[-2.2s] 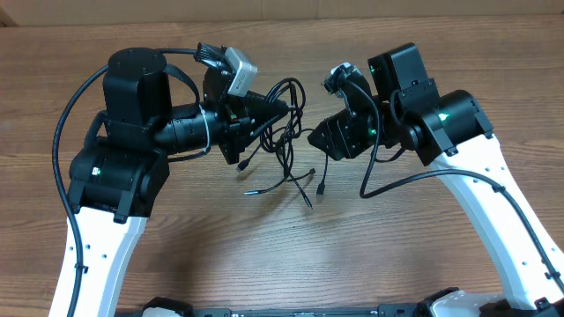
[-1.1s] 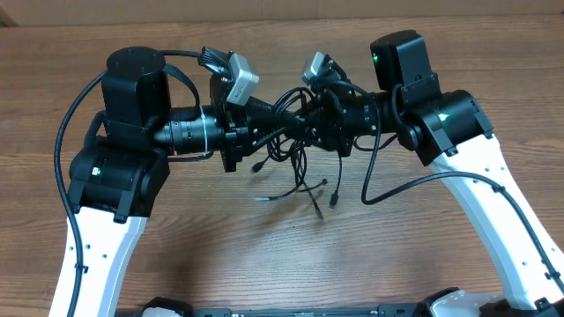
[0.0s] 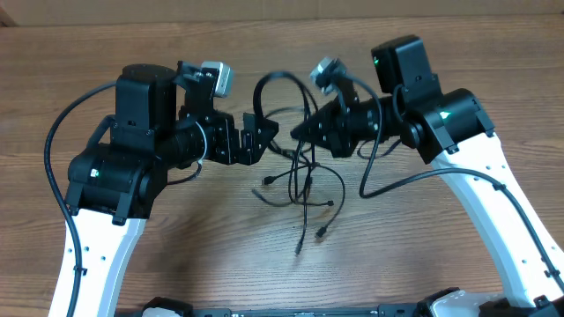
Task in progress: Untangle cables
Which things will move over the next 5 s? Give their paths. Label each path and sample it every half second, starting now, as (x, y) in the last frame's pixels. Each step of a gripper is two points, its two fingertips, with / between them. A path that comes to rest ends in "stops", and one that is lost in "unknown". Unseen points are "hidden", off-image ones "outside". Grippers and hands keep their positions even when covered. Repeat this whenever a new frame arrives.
tangled black cables: (298, 154) (304, 117) (289, 119) (284, 122) (280, 124) (280, 127) (284, 133) (286, 137) (289, 142) (284, 134) (284, 136)
robot's left gripper: (235, 123)/(277, 127) (242, 127)/(281, 124) (259, 118)/(272, 114) (259, 111)/(270, 108) (256, 110)/(263, 108) (258, 108)/(258, 108) (260, 107)/(261, 107) (233, 95)/(233, 94) (177, 107)/(192, 94) (231, 125)/(256, 115) (262, 123)/(283, 115)
robot's right gripper: (296, 129)/(296, 129) (308, 97)/(308, 97) (291, 102)/(291, 102) (290, 103)/(290, 103) (280, 110)/(280, 110) (276, 115)/(276, 115) (279, 125)/(279, 125) (290, 132)/(290, 132) (291, 130)/(291, 130) (285, 115)/(285, 115) (286, 117)/(286, 117)

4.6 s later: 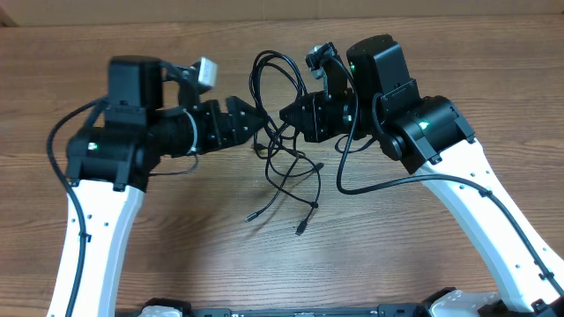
tangled black cables: (283, 132) (284, 137) (280, 143) (279, 147) (282, 143) (285, 138) (285, 135) (286, 138) (289, 136) stops
robot's left gripper: (239, 128)/(266, 117) (261, 121)/(280, 114) (254, 116)/(267, 111) (248, 120)/(269, 112) (256, 122)/(257, 122) (259, 121)/(259, 121) (254, 106)/(254, 106) (211, 92)/(211, 92) (186, 122)/(207, 100) (226, 128)/(247, 114) (232, 122)/(256, 107)
robot's right gripper: (285, 115)/(285, 115) (286, 118)/(286, 118) (276, 129)/(276, 129) (274, 130)/(274, 130) (279, 125)/(279, 125) (292, 121)/(292, 121) (298, 120)/(298, 120) (300, 122)/(300, 122) (300, 121)/(301, 121) (298, 116)/(299, 116) (298, 116)/(299, 116)

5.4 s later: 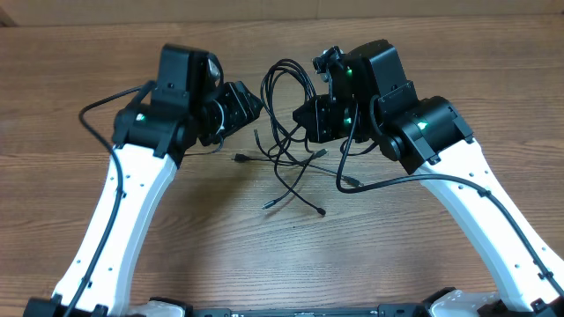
tangled black cables: (291, 133) (291, 134) (291, 135) (292, 137) (292, 138) (292, 141) (294, 143) (297, 145) (295, 149) (297, 153) (294, 149)
robot's left gripper: (240, 118)/(261, 104) (246, 121)/(269, 106) (234, 115)/(262, 97) (230, 117)/(259, 99) (234, 120)/(264, 103) (235, 128)/(265, 111) (248, 133)/(248, 133) (265, 119)/(265, 119) (213, 63)/(213, 63) (172, 79)/(176, 71) (212, 129)/(243, 116)
robot's right gripper: (298, 116)/(299, 116) (302, 117)/(302, 117) (302, 117)/(302, 117) (295, 121)/(295, 121) (293, 122)/(293, 122) (292, 120)/(292, 120) (291, 120)/(291, 120) (314, 118)/(314, 118) (317, 126)/(317, 126) (318, 125)/(318, 125) (310, 118)/(310, 118)

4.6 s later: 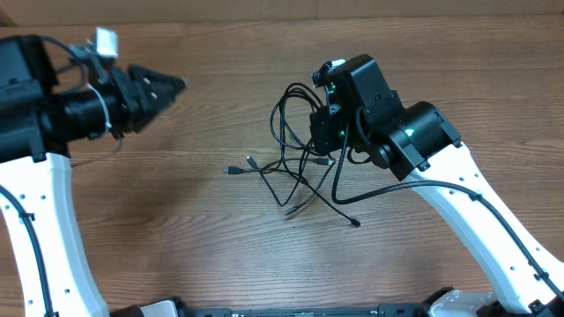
robot's left gripper: (176, 97)/(185, 85) (211, 135)/(248, 119) (238, 149)/(261, 130) (253, 144)/(276, 125) (267, 153)/(286, 138) (279, 159)/(296, 145) (289, 170)/(314, 147) (283, 165)/(302, 137) (288, 164)/(298, 148) (281, 166)/(287, 155) (287, 169)/(287, 168)
robot's right gripper: (317, 123)/(317, 123) (310, 118)/(310, 118) (308, 116)/(308, 116) (308, 116)/(308, 116) (307, 117)/(307, 117) (308, 117)/(308, 117) (310, 116)/(310, 116) (313, 118)/(313, 118) (313, 117)/(313, 117) (311, 118)/(311, 118) (314, 123)/(314, 123)

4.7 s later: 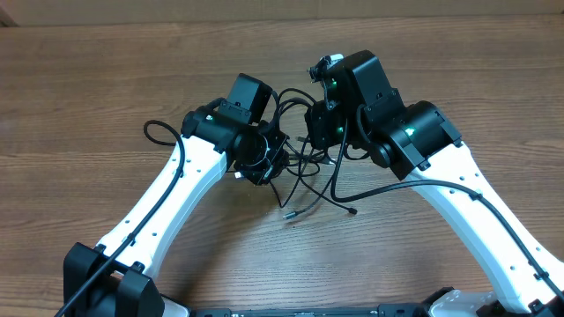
tangled black cables: (299, 154) (293, 150) (288, 146) (289, 148) (290, 152) (289, 154) (276, 161) (259, 168) (256, 173) (262, 179) (266, 173)
robot's left gripper: (286, 165)/(286, 164) (282, 153)/(282, 153) (246, 117)/(246, 117) (205, 94)/(205, 94) (183, 116)/(195, 103) (209, 117)/(227, 117) (209, 109)/(237, 123) (200, 110)/(232, 129) (210, 115)/(240, 141) (234, 124)/(238, 129) (254, 128)/(254, 128)
robot's right gripper: (311, 118)/(312, 118) (315, 125)/(315, 125) (315, 127)/(315, 127) (313, 129)/(313, 129) (316, 129)/(316, 129) (308, 127)/(308, 127) (279, 138)/(279, 138) (259, 147)/(259, 147) (249, 149)/(249, 149) (248, 159)/(248, 159) (250, 162)/(251, 156)

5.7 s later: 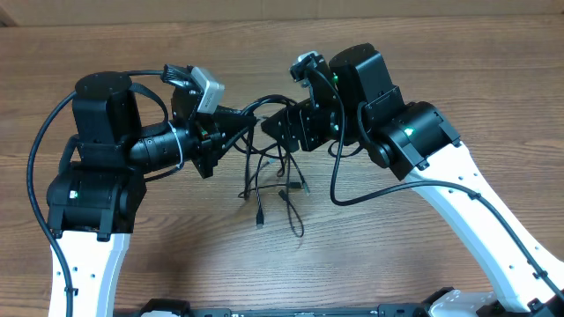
tangled black cables: (271, 154) (280, 146) (292, 143) (311, 126) (326, 108) (319, 123) (299, 155) (279, 188) (283, 194) stops
robot's left gripper: (255, 120)/(255, 120) (262, 128)/(262, 128) (267, 144)/(268, 144) (252, 126)/(252, 126) (219, 104)/(220, 104) (154, 102)/(154, 102) (158, 103)/(158, 103) (186, 102)/(202, 104) (239, 114)/(265, 136) (291, 133)/(316, 161) (318, 163)/(336, 185)
robot's right gripper: (268, 125)/(295, 112) (281, 115)/(312, 105) (299, 103)/(339, 100) (366, 98)/(410, 106) (429, 93)/(474, 114) (464, 95)/(509, 121) (456, 95)/(500, 119) (433, 94)/(475, 113) (418, 101)/(457, 117) (379, 106)/(415, 115) (366, 106)/(402, 112)

